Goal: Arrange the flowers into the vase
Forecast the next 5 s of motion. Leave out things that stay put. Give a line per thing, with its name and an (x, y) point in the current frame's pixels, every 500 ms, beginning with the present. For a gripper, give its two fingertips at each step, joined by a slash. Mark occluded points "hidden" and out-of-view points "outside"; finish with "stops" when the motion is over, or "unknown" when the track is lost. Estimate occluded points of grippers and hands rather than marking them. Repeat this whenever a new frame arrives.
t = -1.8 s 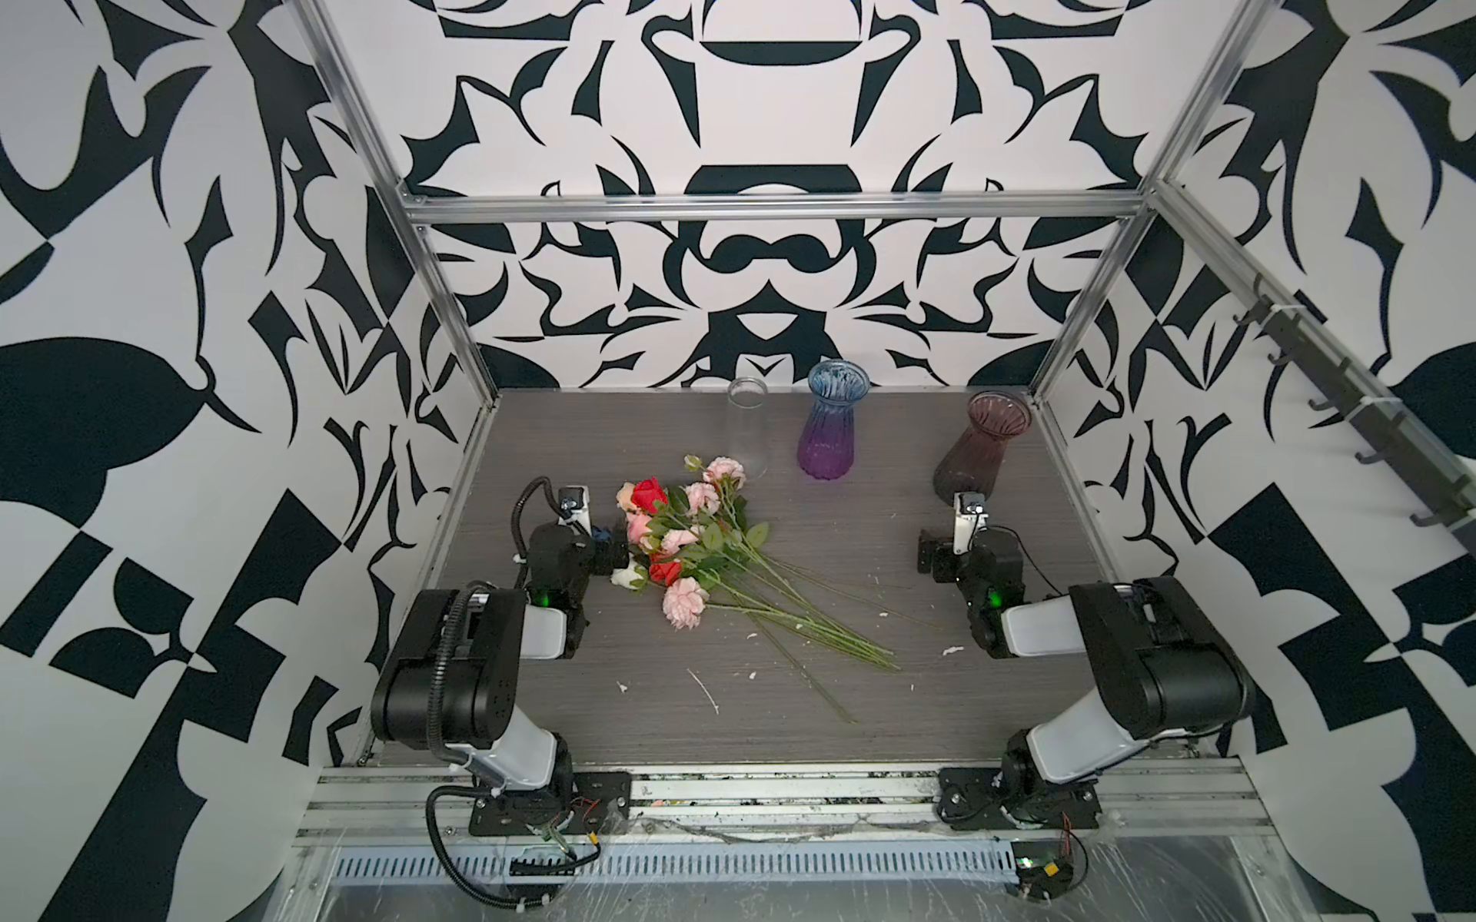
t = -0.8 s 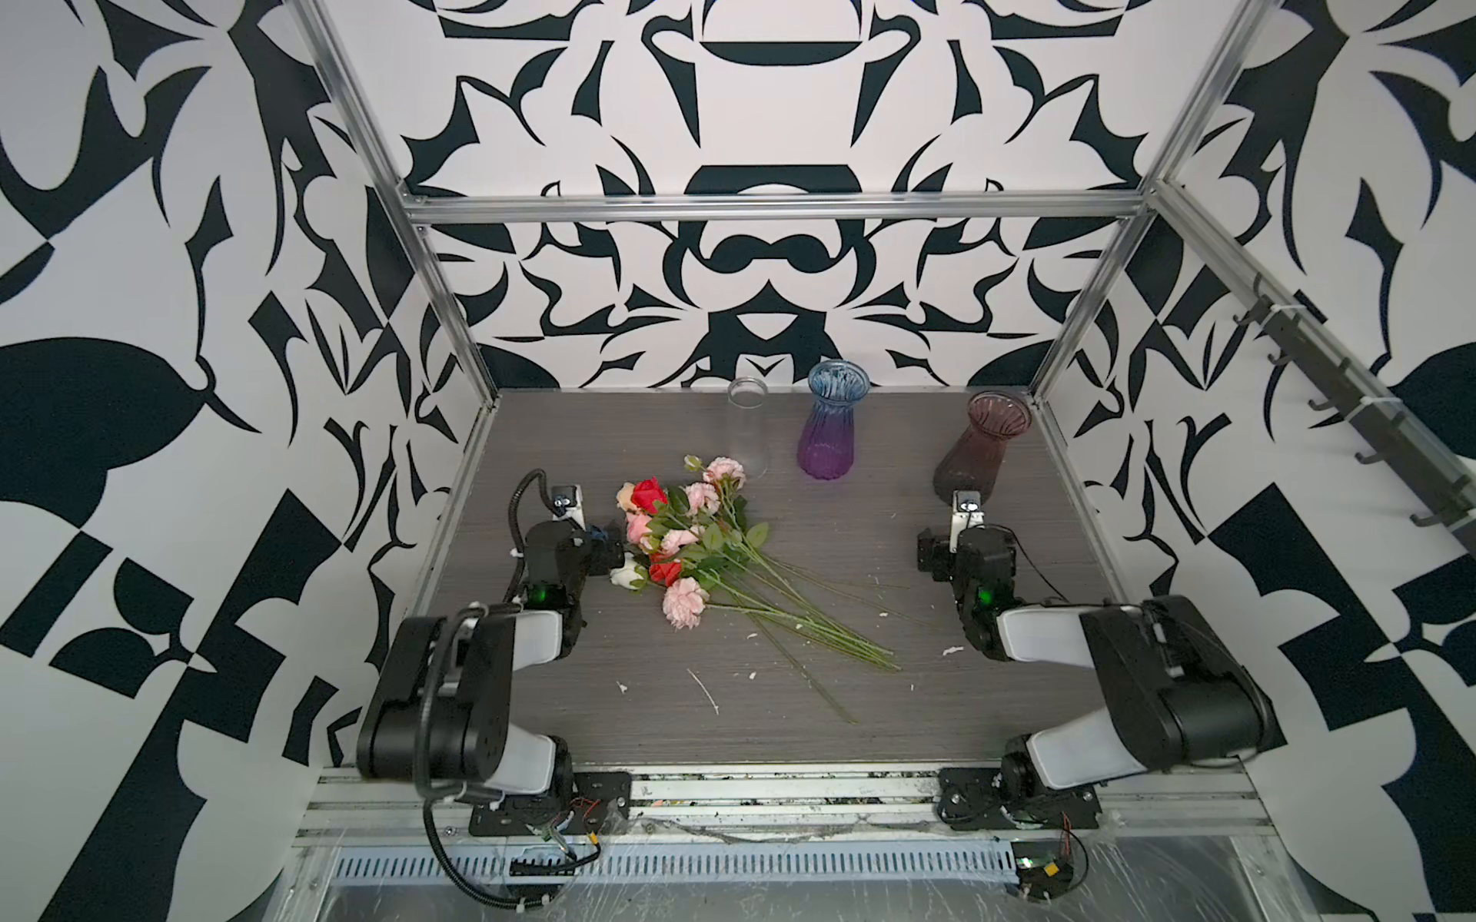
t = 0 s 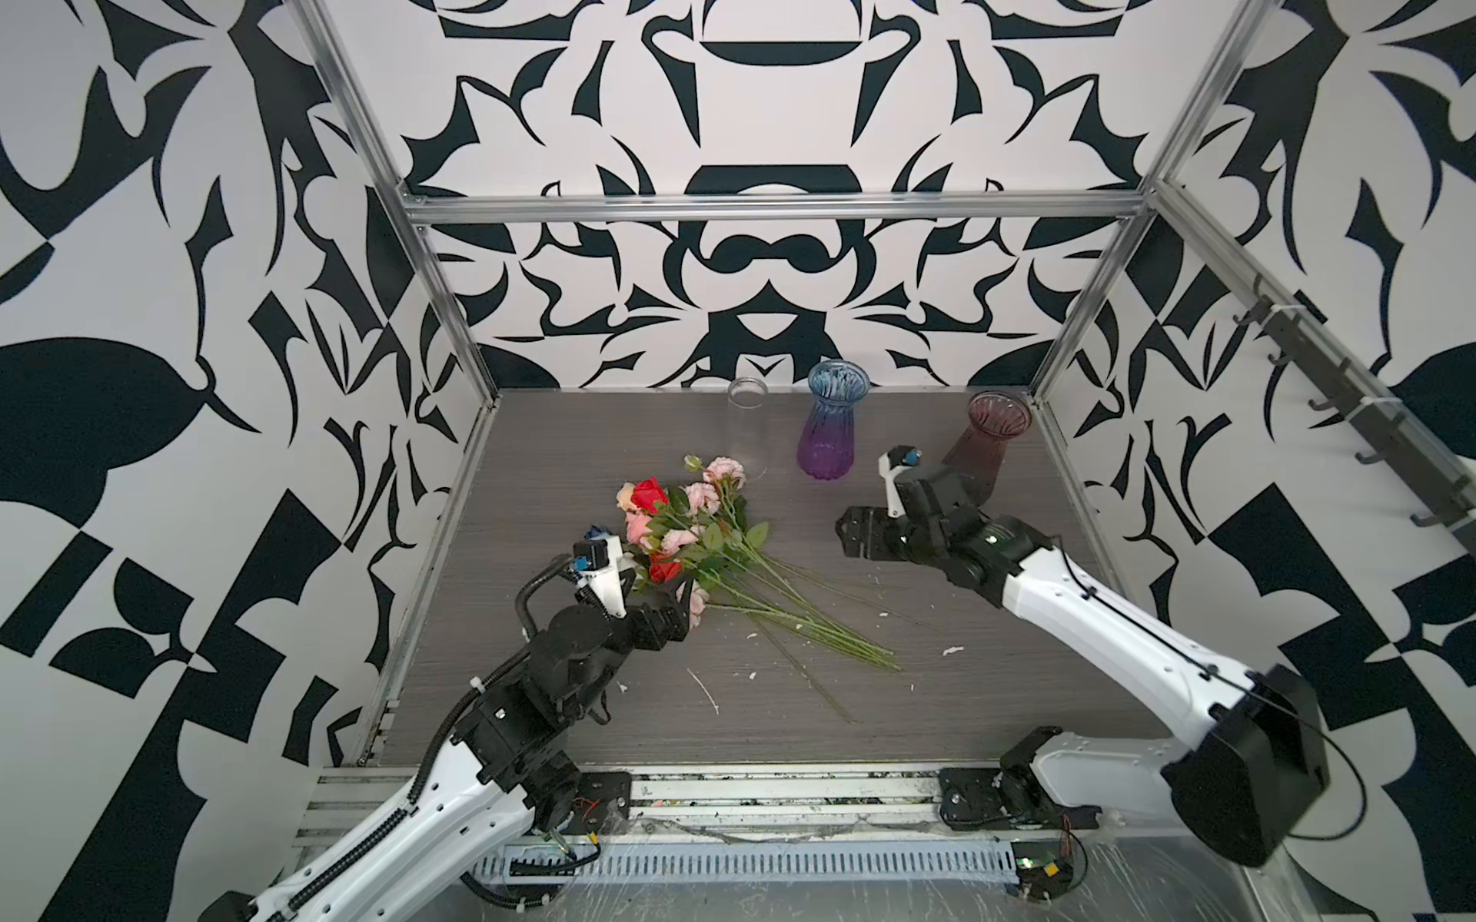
blue and purple glass vase: (830, 422) (830, 422) (830, 422) (830, 423) (846, 424) (872, 423) stops
robot's left gripper: (633, 571)/(688, 572) (620, 596)/(666, 585) (609, 600)/(656, 588) stops
robot's right gripper: (841, 525)/(890, 528) (848, 369)/(890, 380) (858, 373)/(888, 385) (855, 389)/(869, 395) (876, 390)/(880, 392) (911, 388)/(914, 390) (901, 366)/(925, 380) (1030, 370)/(1054, 395) (1034, 403)/(1046, 422) (1019, 409)/(1031, 427) (1013, 423)/(1024, 440)

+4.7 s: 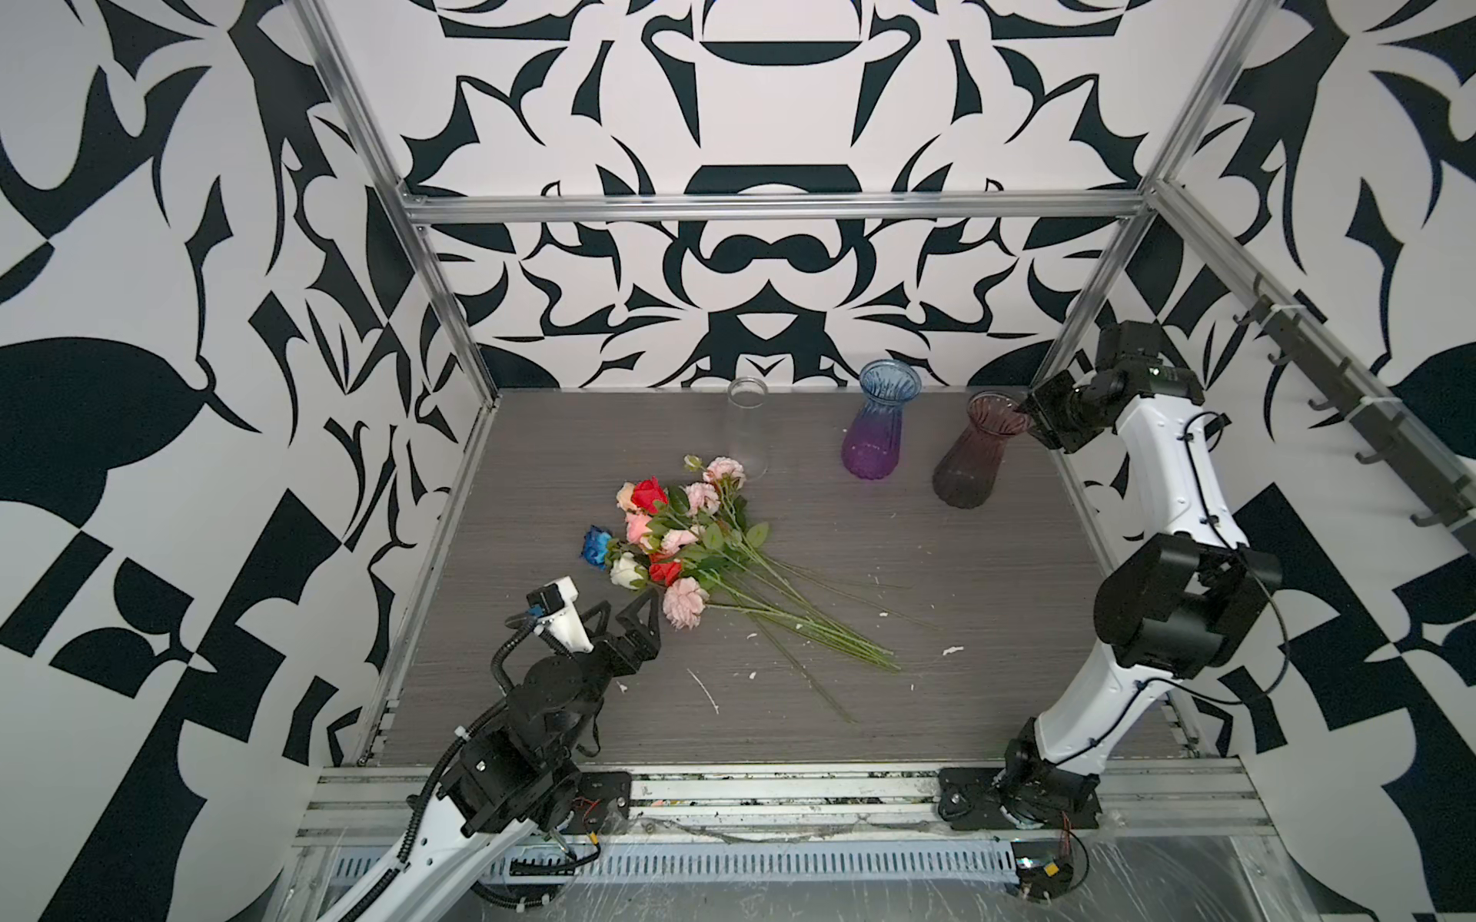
dark red glass vase: (980, 449) (975, 446) (971, 432) (984, 420) stops
robot's right gripper: (1018, 410)/(1030, 429) (1013, 428)/(1020, 439) (1016, 416)/(1018, 419) (1027, 400)/(1029, 402) (1019, 385)/(1041, 411) (895, 348)/(914, 363) (762, 403)/(781, 414) (758, 397)/(779, 410) (754, 398)/(775, 411) (771, 400)/(786, 408) (796, 420)/(800, 422)

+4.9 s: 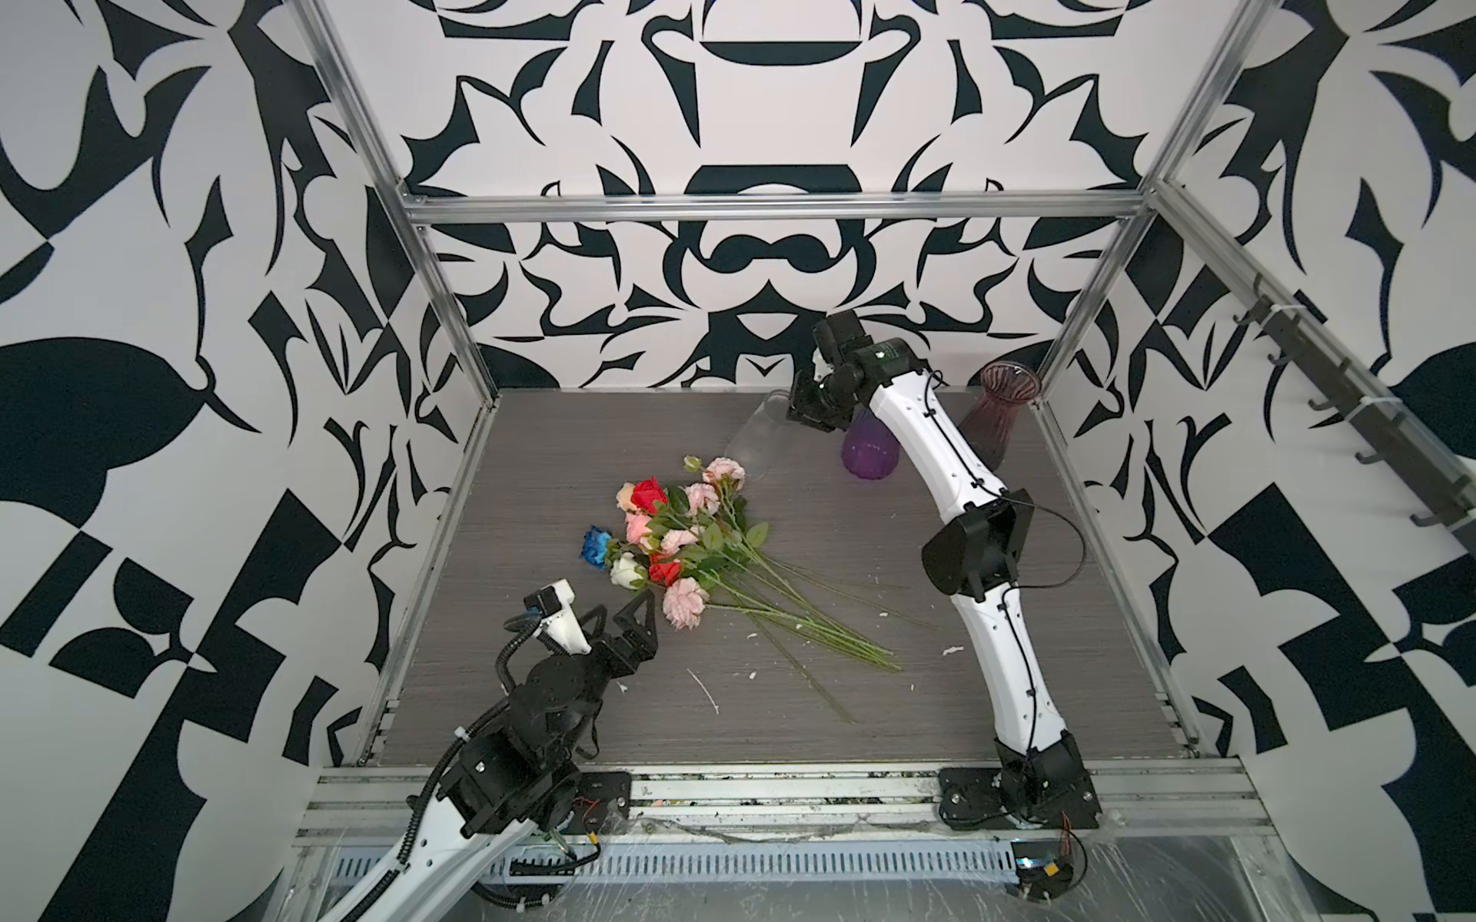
clear glass vase: (759, 436) (788, 444) (827, 455) (828, 483) (821, 508) (807, 508) stops
robot's right gripper: (788, 415)/(800, 420) (812, 426)/(815, 427) (866, 429)/(871, 429) (852, 485)/(856, 485) (840, 480)/(844, 479) (821, 477)/(826, 477) (804, 450)/(833, 447) (823, 567)/(853, 550) (800, 645)/(823, 628) (742, 619)/(754, 606) (748, 601)/(756, 593)

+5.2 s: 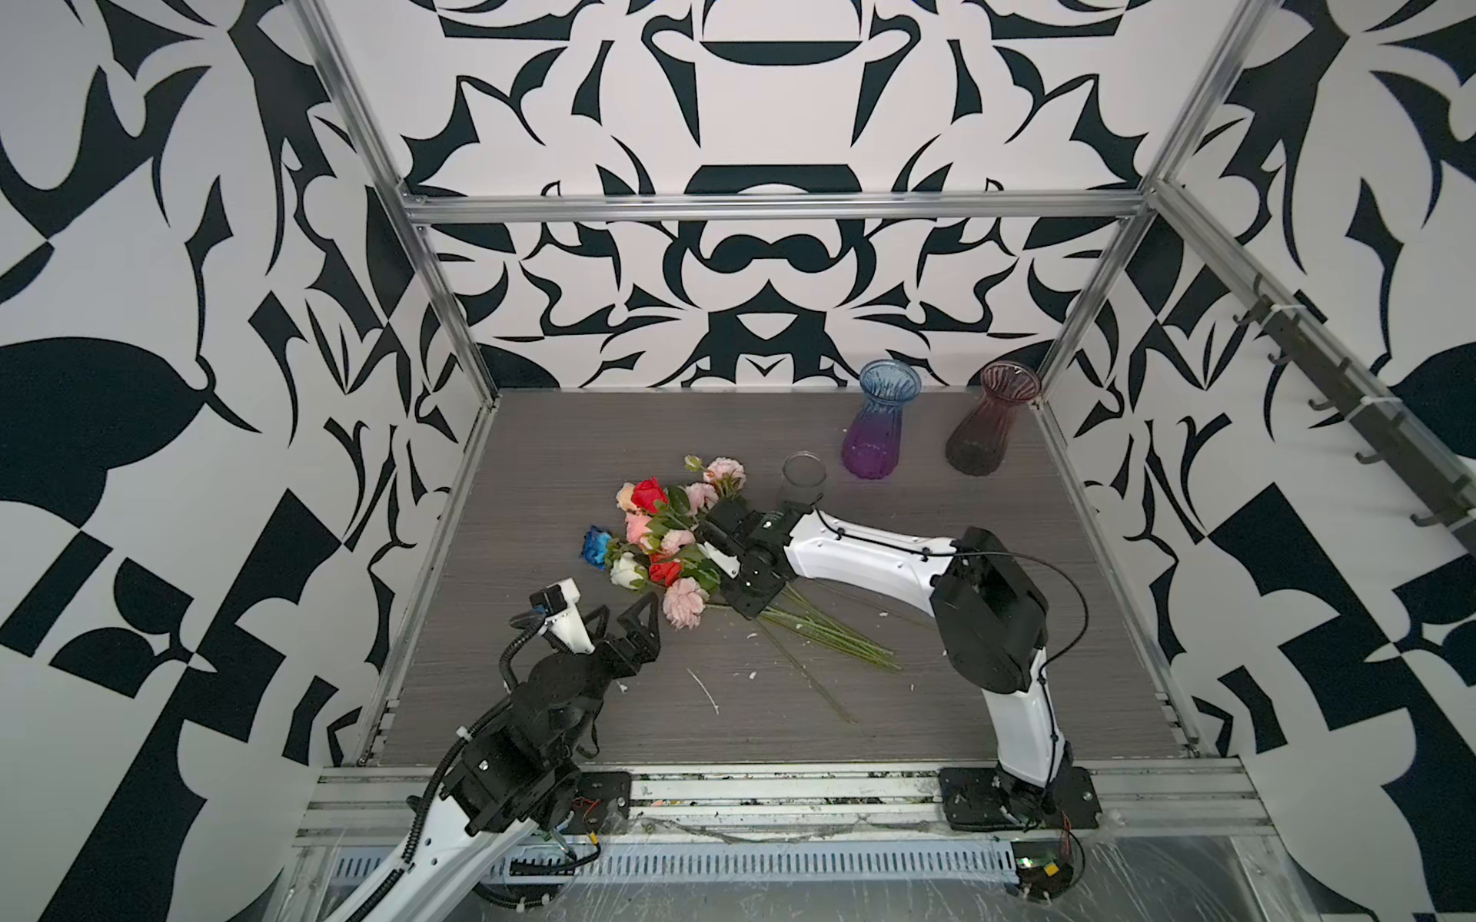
pink flower with bare stem: (713, 590) (713, 590) (713, 590) (713, 593) (705, 577) (684, 534) (664, 491) (816, 263) (826, 283) (813, 342) (805, 380)
robot's right gripper: (746, 601)/(752, 594) (737, 601)/(742, 594) (734, 597)/(734, 597) (725, 591)/(738, 572) (741, 601)/(742, 600) (716, 559)/(717, 558) (686, 500)/(687, 499) (814, 298)/(816, 298) (817, 313)/(819, 313) (807, 369)/(809, 369) (795, 394)/(838, 385)

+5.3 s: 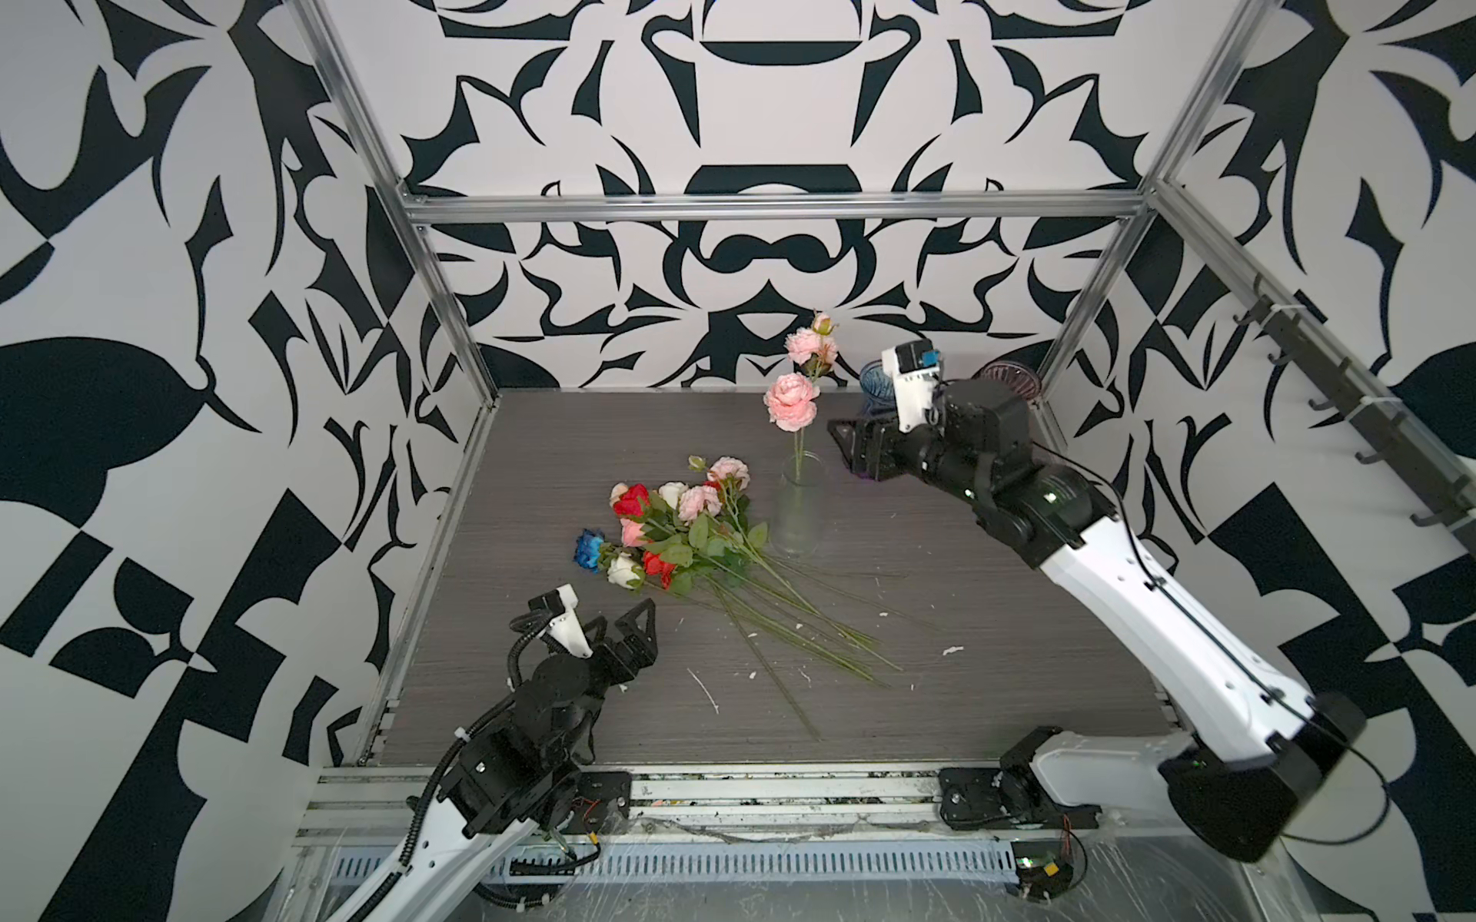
pink flower with leafy stem: (740, 532) (740, 532) (740, 532) (742, 532) (742, 518) (711, 498) (665, 493) (649, 488) (646, 489) (645, 486) (620, 421)
robot's left gripper: (603, 620)/(649, 604) (626, 602)/(667, 582) (633, 590)/(664, 567) (628, 596)/(660, 573) (627, 596)/(659, 573) (629, 596)/(661, 577) (673, 576)/(687, 568) (691, 566)/(696, 566) (692, 567)/(696, 568) (696, 561)/(697, 561) (689, 524)/(689, 524)
robot's right gripper: (829, 425)/(869, 416) (800, 584)/(821, 574) (773, 577)/(787, 572) (774, 580)/(787, 575) (768, 576)/(770, 576) (741, 534)/(743, 533) (696, 539)/(697, 538) (675, 540)/(676, 539) (668, 543)/(670, 542) (667, 544)/(669, 543) (806, 451)/(828, 448)

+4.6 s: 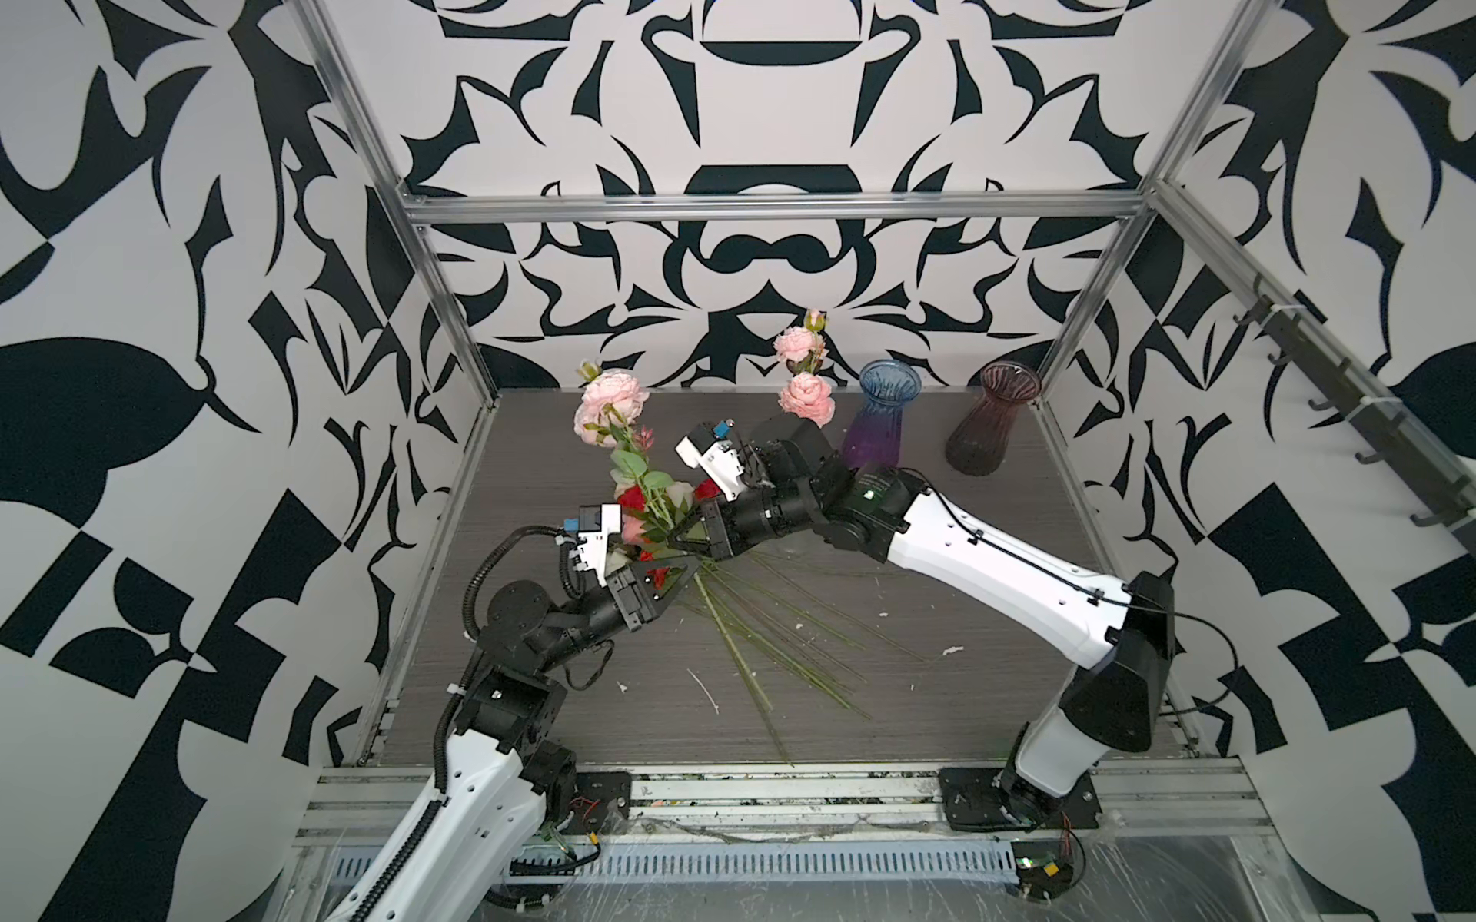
pink flower with leafy stem: (646, 482) (613, 406) (728, 310) (775, 258) (786, 256) (890, 320) (883, 343) (893, 394) stops
robot's left gripper: (696, 559)/(696, 559) (690, 497)/(690, 497) (811, 377)/(812, 377) (818, 373)/(819, 373) (814, 376)/(816, 376) (849, 420)/(850, 420) (828, 422)/(844, 433) (797, 406)/(841, 428) (713, 415)/(765, 431) (663, 569)/(700, 568) (700, 596)/(721, 585)
robot's right gripper: (667, 541)/(671, 540) (868, 450)/(892, 449) (899, 617)/(922, 618) (894, 603)/(916, 604) (892, 603)/(913, 603) (893, 602)/(914, 602) (893, 602)/(914, 602) (892, 603)/(913, 603) (891, 605)/(912, 606) (833, 629)/(847, 625) (810, 632)/(818, 627)

